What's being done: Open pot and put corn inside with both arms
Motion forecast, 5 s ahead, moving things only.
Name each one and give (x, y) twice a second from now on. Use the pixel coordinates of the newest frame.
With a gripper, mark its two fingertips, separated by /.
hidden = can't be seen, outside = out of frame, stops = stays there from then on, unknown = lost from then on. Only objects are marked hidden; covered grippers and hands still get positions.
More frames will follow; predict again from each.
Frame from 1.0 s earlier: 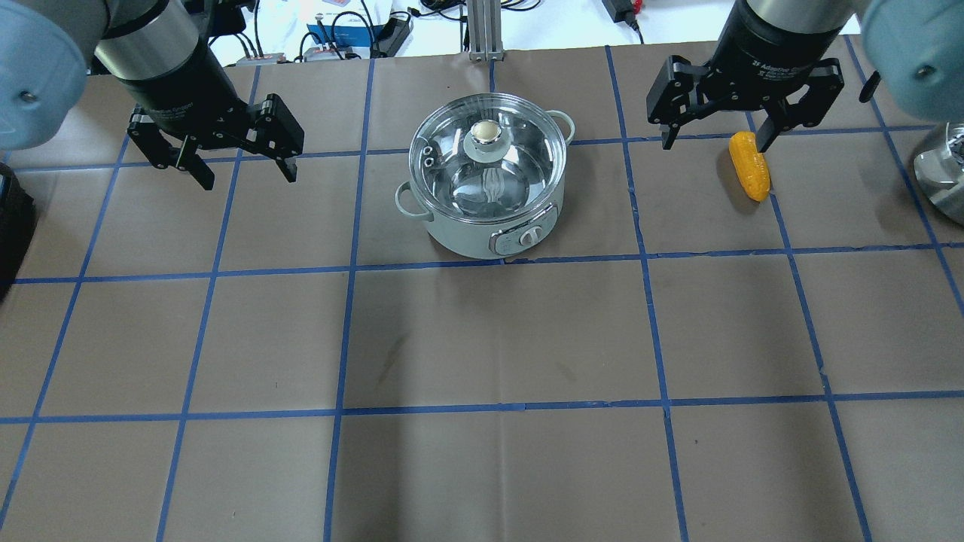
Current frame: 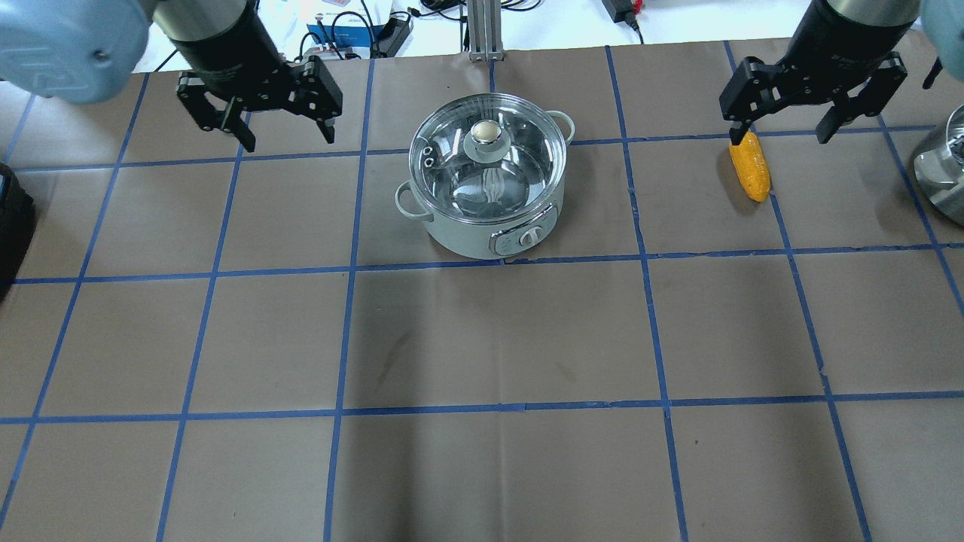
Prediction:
glass pot lid: (487, 155) (487, 155) (487, 155) (487, 155) (486, 153) (435, 134) (339, 116) (283, 148) (282, 208) stops
yellow corn cob: (749, 166) (749, 166) (750, 165) (753, 165) (765, 154) (750, 130) (676, 113) (575, 133) (497, 173) stops
robot's left gripper: (257, 147)/(330, 139) (406, 112)/(469, 102) (456, 129)/(514, 119) (456, 141)/(513, 131) (470, 141)/(500, 136) (444, 114)/(477, 108) (283, 96)/(316, 93) (227, 160)/(254, 160) (256, 200)/(281, 200) (249, 185)/(295, 185) (191, 156)/(250, 156)
robot's right gripper: (733, 137)/(814, 136) (773, 143)/(833, 136) (748, 167)/(797, 162) (739, 174)/(778, 170) (751, 167)/(771, 166) (766, 140)/(790, 137) (632, 123)/(657, 121) (501, 143)/(525, 141) (486, 172)/(508, 170) (486, 181)/(508, 179) (474, 161)/(527, 156)

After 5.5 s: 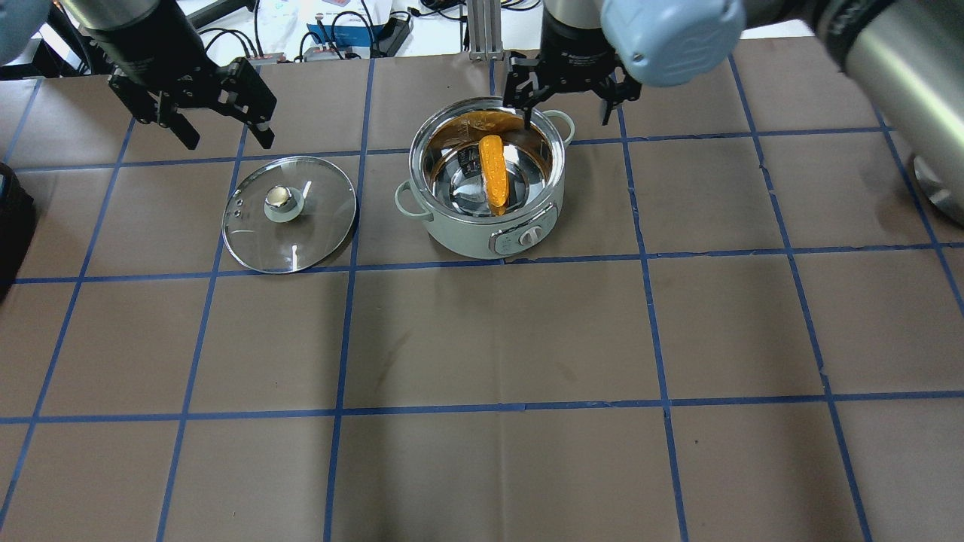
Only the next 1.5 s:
robot's left gripper: (197, 145)/(266, 144) (254, 167)/(324, 172) (249, 164)/(320, 170) (242, 163)/(313, 168)
robot's right gripper: (529, 123)/(598, 120) (641, 148)/(724, 140) (651, 166)/(734, 155) (653, 161)/(737, 151)

